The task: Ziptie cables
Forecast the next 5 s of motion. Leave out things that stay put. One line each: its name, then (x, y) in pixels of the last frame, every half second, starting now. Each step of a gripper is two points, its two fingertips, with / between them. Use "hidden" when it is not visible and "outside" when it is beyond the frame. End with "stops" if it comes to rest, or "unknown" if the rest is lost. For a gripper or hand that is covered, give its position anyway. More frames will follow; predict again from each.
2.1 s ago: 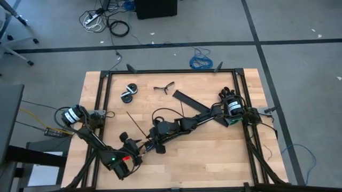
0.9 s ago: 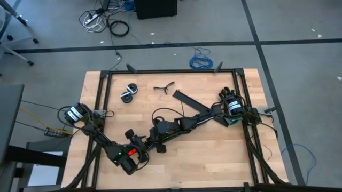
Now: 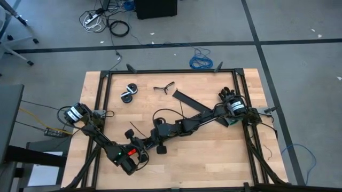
black zip tie: (140, 132) (141, 132) (141, 130) (140, 129) (139, 128) (141, 121) (138, 126) stops
robot's left gripper: (148, 139)/(148, 139) (149, 139)/(149, 139) (149, 139)/(149, 139) (150, 139)/(150, 139) (152, 139)/(152, 139) (151, 138)/(151, 138) (146, 139)/(146, 141) (145, 137)/(148, 145) (154, 120)/(158, 128) (172, 117)/(174, 125) (175, 117)/(176, 125)
robot's right gripper: (147, 140)/(147, 140) (148, 138)/(148, 138) (148, 136)/(148, 136) (147, 136)/(147, 136) (149, 138)/(149, 136) (149, 141)/(148, 132) (168, 135)/(167, 126) (180, 126)/(180, 118) (181, 120)/(182, 113) (181, 115)/(182, 108) (178, 115)/(179, 109)

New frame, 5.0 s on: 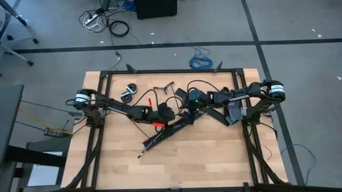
bundle of thin cables: (171, 130) (171, 130) (171, 130) (170, 128) (169, 127) (170, 127) (171, 126) (170, 126) (170, 126) (169, 127) (166, 124)
black zip tie: (138, 127) (138, 127) (138, 127) (138, 123) (138, 119) (138, 115) (139, 111) (139, 111) (139, 112) stops
robot's left gripper: (175, 117)/(176, 125) (177, 118)/(179, 126) (177, 117)/(178, 123) (178, 118)/(178, 118) (178, 120)/(178, 120) (182, 121)/(182, 121) (180, 118)/(180, 118) (180, 118)/(180, 118) (180, 119)/(180, 119) (179, 119)/(179, 119) (176, 116)/(176, 116)
robot's right gripper: (178, 115)/(179, 109) (178, 117)/(179, 111) (178, 116)/(178, 113) (175, 115)/(175, 115) (176, 114)/(176, 114) (177, 114)/(177, 114) (176, 116)/(176, 116) (176, 115)/(176, 115) (175, 118)/(175, 114) (176, 121)/(176, 115) (179, 124)/(179, 117)

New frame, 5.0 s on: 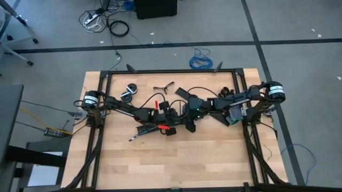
robot's right gripper: (179, 124)/(179, 117) (179, 116)/(180, 113) (179, 115)/(179, 115) (179, 115)/(179, 115) (178, 116)/(178, 116) stops

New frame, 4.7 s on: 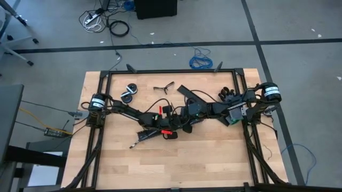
black zip tie: (175, 111) (175, 110) (175, 111) (175, 112) (176, 114) (176, 116) (176, 115) (175, 110) (175, 103) stops

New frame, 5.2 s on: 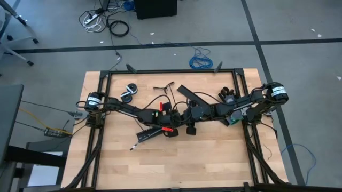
black zip tie: (175, 102) (176, 101) (175, 103) (175, 105) (177, 112) (180, 110) (180, 110) (179, 103) (180, 102) (181, 104) (182, 106)

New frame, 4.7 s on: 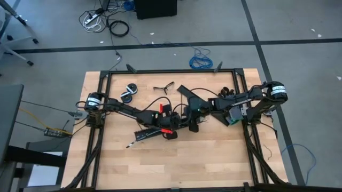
black zip tie: (182, 106) (183, 106) (184, 106) (184, 106) (182, 109) (180, 111) (179, 113) (178, 114) (178, 113) (177, 110) (177, 107)

